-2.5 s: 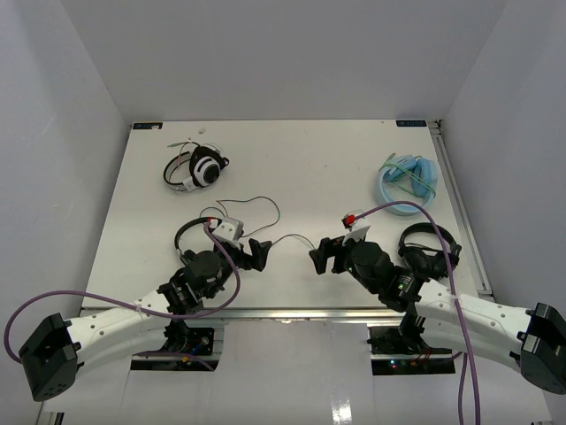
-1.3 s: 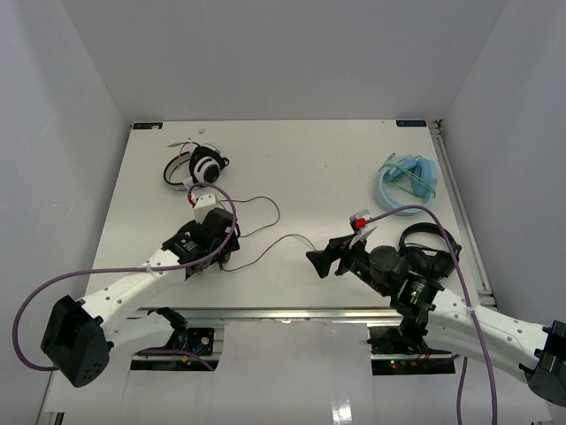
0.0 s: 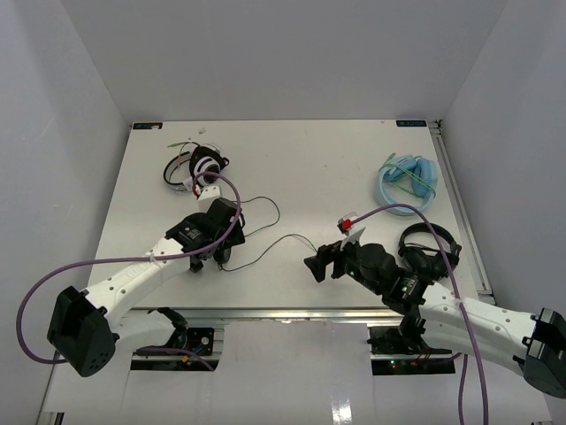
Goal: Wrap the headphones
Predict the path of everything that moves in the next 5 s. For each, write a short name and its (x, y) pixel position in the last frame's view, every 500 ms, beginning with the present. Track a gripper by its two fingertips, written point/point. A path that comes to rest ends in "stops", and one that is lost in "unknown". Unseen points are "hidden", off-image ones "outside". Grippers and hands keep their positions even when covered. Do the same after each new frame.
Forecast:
black wired headphones: (210, 245) (216, 245) (222, 245) (245, 243) (269, 257) (273, 255) (275, 253) (285, 257) (304, 264) (306, 279) (304, 283)
robot's left gripper: (214, 240)/(237, 235) (211, 251)/(234, 245) (224, 254)/(232, 253) (252, 258)/(259, 258) (276, 276)/(283, 278) (281, 273)/(288, 276) (282, 271)/(289, 274) (277, 268)/(295, 277) (271, 248)/(295, 259) (267, 251)/(286, 262) (278, 250)/(285, 255)
robot's right gripper: (305, 259)/(327, 246) (306, 255)/(328, 242) (306, 255)/(328, 242) (301, 251)/(322, 238) (286, 238)/(309, 230) (285, 238)/(308, 233) (279, 242)/(293, 241) (285, 241)/(291, 240) (309, 250)/(315, 246) (308, 262)/(312, 257) (307, 265)/(311, 260)

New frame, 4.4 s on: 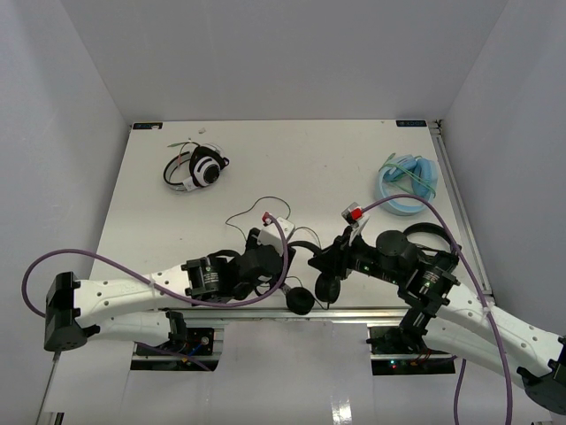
black wired headphones: (306, 278) (304, 282) (305, 285) (267, 249) (253, 241) (260, 245) (259, 243) (251, 243) (255, 249) (255, 252) (283, 294)
robot's left gripper: (268, 251)/(288, 263) (276, 249)/(285, 255) (278, 259)/(279, 260) (236, 241)/(238, 242) (229, 232)/(231, 232) (237, 233)/(238, 234) (240, 231)/(241, 231) (236, 228)/(237, 229) (243, 232)/(244, 232) (243, 230)/(244, 230) (282, 275)/(283, 277)
robot's right gripper: (308, 260)/(313, 256) (307, 265)/(311, 260) (302, 266)/(314, 253) (319, 253)/(333, 228) (299, 281)/(303, 251) (293, 295)/(290, 264) (280, 309)/(274, 279) (268, 293)/(268, 273) (261, 289)/(263, 270) (259, 291)/(259, 288) (265, 260)/(265, 260)

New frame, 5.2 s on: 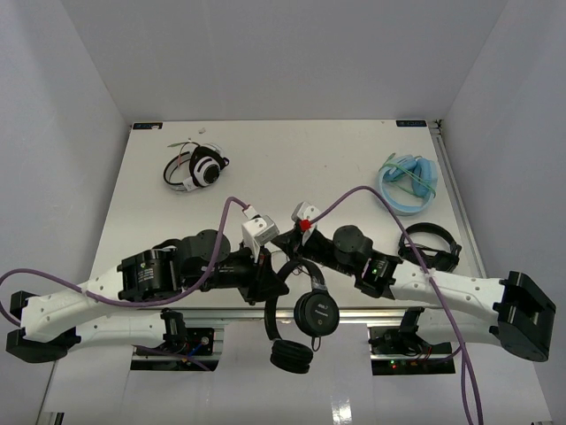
black wired headphones: (301, 319) (302, 322) (301, 307) (284, 289) (291, 288) (285, 268) (279, 247) (274, 221) (270, 208) (270, 213) (276, 232)
robot's left gripper: (288, 289)/(289, 290) (289, 299)/(290, 300) (265, 284)/(267, 285) (248, 276)/(250, 277) (255, 276)/(256, 277) (244, 263)/(246, 264) (239, 244)/(241, 244) (239, 223)/(241, 222) (235, 214)/(237, 213) (239, 220)/(241, 220) (246, 236)/(248, 236)
robot's right gripper: (271, 238)/(271, 238) (310, 190)/(310, 190) (315, 185)/(315, 185) (317, 196)/(317, 196) (314, 198)/(314, 198) (313, 228)/(313, 228) (299, 261)/(299, 261) (286, 284)/(286, 284) (286, 284)/(286, 284) (285, 278)/(285, 278) (296, 253)/(296, 253)

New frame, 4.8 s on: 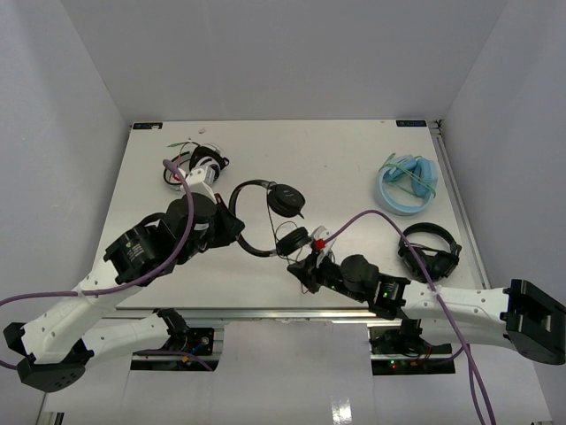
black wired headphones: (272, 218) (282, 251) (286, 255) (285, 261) (277, 249) (261, 243) (260, 238) (263, 236) (264, 234) (266, 233) (267, 230)
robot's left gripper: (241, 224)/(243, 224) (251, 250)/(253, 250) (253, 255)/(254, 255) (254, 259)/(255, 260) (241, 245)/(243, 246) (222, 233)/(224, 234) (221, 230)/(223, 230) (224, 232)/(226, 232) (226, 227)/(227, 227) stops
robot's right gripper: (288, 266)/(288, 266) (302, 237)/(302, 237) (305, 217)/(305, 217) (318, 204)/(318, 204) (314, 204)/(314, 204) (302, 235)/(302, 235) (289, 239)/(289, 239) (272, 230)/(272, 230) (265, 240)/(265, 240) (254, 230)/(254, 230) (251, 226)/(251, 226)

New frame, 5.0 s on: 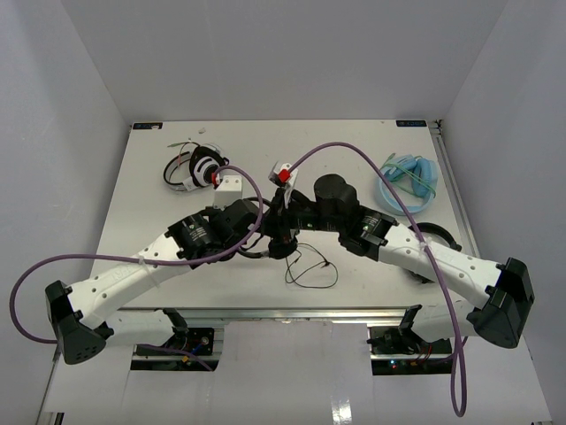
black wired headphones: (267, 230) (262, 226) (258, 223) (253, 215) (249, 214) (246, 219) (249, 228) (254, 239) (256, 251) (275, 264) (275, 255)
robot's left gripper: (229, 228)/(231, 228) (223, 226)/(225, 226) (221, 226)/(223, 225) (219, 223)/(221, 223) (213, 222)/(215, 222) (210, 231)/(212, 231) (222, 227)/(224, 227) (230, 238)/(232, 238) (231, 247)/(233, 248) (242, 257)/(244, 257) (240, 242)/(241, 243)
robot's right gripper: (251, 227)/(251, 227) (253, 242)/(253, 242) (255, 243)/(255, 243) (260, 247)/(261, 245) (269, 259)/(269, 258) (263, 260)/(263, 260) (264, 264)/(264, 264) (263, 268)/(264, 268) (270, 261)/(270, 261) (303, 206)/(303, 206) (307, 206)/(307, 206)

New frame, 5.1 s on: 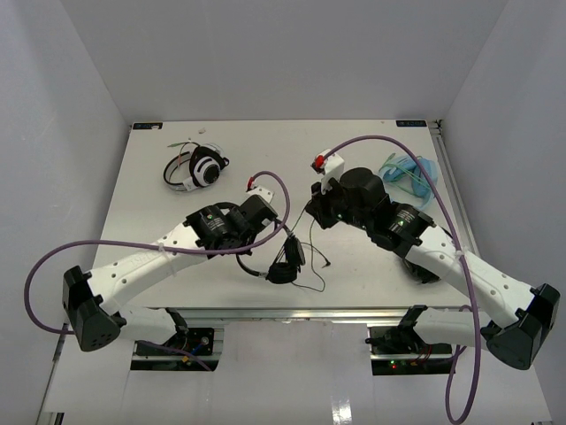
black wired headphones: (275, 253) (273, 244) (273, 234) (272, 225) (268, 224) (264, 226) (262, 225) (260, 227) (259, 225) (261, 213) (270, 209)
robot's left gripper: (238, 240)/(240, 241) (237, 236)/(239, 236) (241, 232)/(243, 232) (235, 226)/(237, 226) (230, 226)/(231, 226) (226, 229)/(228, 228) (226, 229)/(228, 229) (223, 229)/(225, 229) (218, 229)/(220, 229) (223, 220)/(224, 219) (237, 217)/(239, 217)
robot's right gripper: (306, 207)/(306, 207) (289, 234)/(289, 234) (270, 259)/(270, 259) (271, 277)/(271, 277) (269, 275)/(269, 275) (262, 273)/(262, 273) (265, 274)/(266, 274) (261, 279)/(263, 277) (256, 287)/(261, 281) (272, 284)/(283, 273) (269, 290)/(282, 270)

